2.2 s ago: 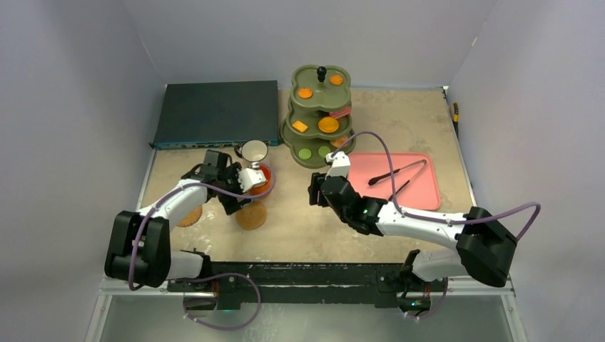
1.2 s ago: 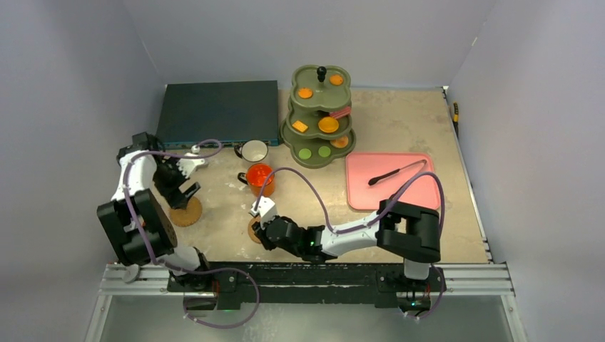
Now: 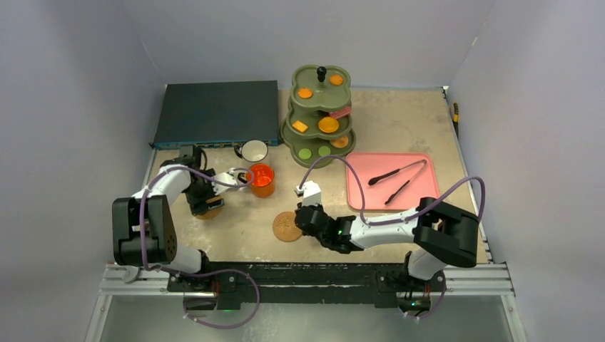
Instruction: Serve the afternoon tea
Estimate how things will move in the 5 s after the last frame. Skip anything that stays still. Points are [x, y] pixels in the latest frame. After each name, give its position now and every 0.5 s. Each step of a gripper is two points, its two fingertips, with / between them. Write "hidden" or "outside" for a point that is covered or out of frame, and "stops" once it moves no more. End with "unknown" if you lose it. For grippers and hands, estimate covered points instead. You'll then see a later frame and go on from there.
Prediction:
round cork coaster: [288, 226] [288, 225] [291, 219] [302, 208] [302, 208] hidden [302, 208] stops
round cork coaster: [207, 205] [228, 207] [238, 208] stops
robot's left gripper: [200, 196]/[205, 214] [233, 201]/[237, 217] [234, 187]/[241, 207] [236, 176]/[243, 197] [234, 171]/[242, 189] [240, 179]/[245, 192] [245, 193]/[248, 204] [241, 188]/[245, 205] [237, 170]/[241, 192] [247, 174]/[248, 198] [248, 187]/[247, 209]
robot's right gripper: [300, 217]/[301, 217] [277, 234]/[285, 228] [283, 226]/[287, 223] [295, 212]/[300, 209] [293, 212]/[298, 209] [283, 208]/[295, 202] [269, 203]/[279, 198] stops

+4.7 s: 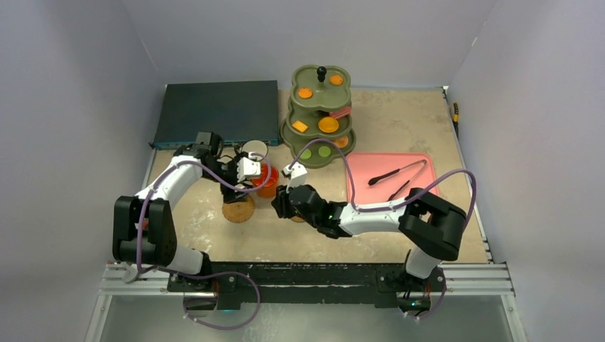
orange mug: [266, 182] [265, 186] [264, 182] [263, 183] [267, 184] [271, 185] [276, 186] [285, 193] [295, 200] [300, 203] [302, 203]
robot's left gripper: [248, 179]/[248, 200] [254, 198]/[251, 219] [262, 203]/[259, 223] [240, 167]/[247, 187] [213, 156]/[229, 168] stops
robot's right gripper: [272, 202]/[279, 199] [271, 196]/[278, 194] [274, 190]/[283, 187] [266, 191]/[282, 186] [257, 202]/[269, 196] [267, 197]/[269, 195] [283, 194]/[286, 193] [302, 208]/[304, 206] [304, 216]/[307, 215] [303, 219]/[313, 214] [295, 215]/[311, 207]

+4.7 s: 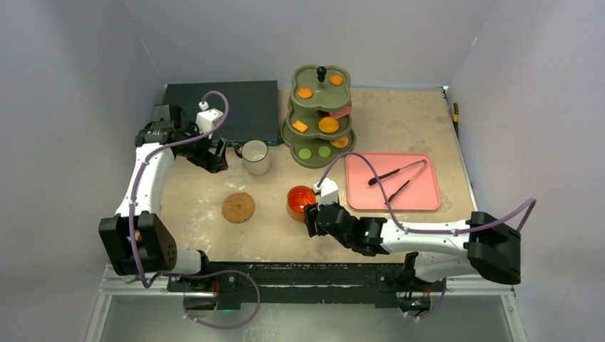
white mug with black handle: [254, 157] [254, 157] [254, 157] [254, 157] [250, 169] [245, 171] stops
robot's left gripper: [209, 156]/[227, 167] [217, 144]/[234, 156] [240, 130]/[251, 141] [255, 144]/[257, 150] [248, 161]/[249, 162] [231, 160]/[237, 160] [236, 152]/[247, 152] [244, 145]/[249, 152] [245, 151]/[246, 159] [247, 156]/[247, 156] [237, 160]/[237, 160]
robot's right gripper: [304, 219]/[319, 212] [279, 205]/[296, 197] [276, 208]/[289, 202] [277, 209]/[288, 204] [278, 210]/[288, 205] [271, 212]/[282, 207] [245, 205]/[263, 197] [253, 206]/[271, 198] [256, 205]/[275, 198] [259, 203]/[276, 197] [249, 196]/[267, 189]

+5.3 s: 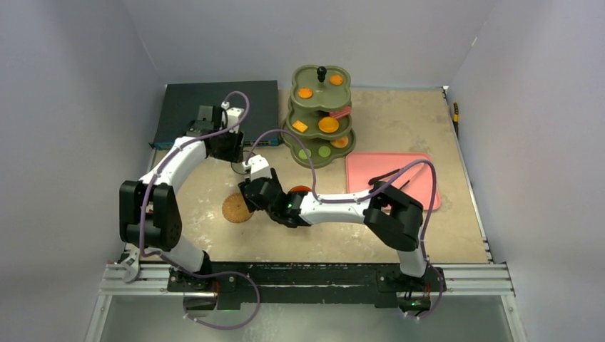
white mug with black handle: [244, 168] [245, 169] [243, 173] [236, 188] [233, 198] [234, 200] stops
robot's left gripper: [230, 157]/[242, 160] [195, 137]/[221, 139] [180, 134]/[208, 138] [178, 134]/[206, 138] [182, 140]/[209, 143] [183, 140]/[210, 143] [183, 140]/[210, 143] [186, 146]/[212, 149] [191, 153]/[216, 157] [197, 152]/[222, 156] [208, 162]/[231, 163]
robot's right gripper: [248, 194]/[265, 186] [242, 184]/[253, 178] [246, 177]/[248, 176] [243, 200]/[244, 198] [244, 206]/[246, 204] [243, 209]/[245, 207] [242, 213]/[244, 211] [233, 216]/[250, 202] [299, 168]/[326, 162] [379, 147]/[403, 158] [398, 149]/[422, 161]

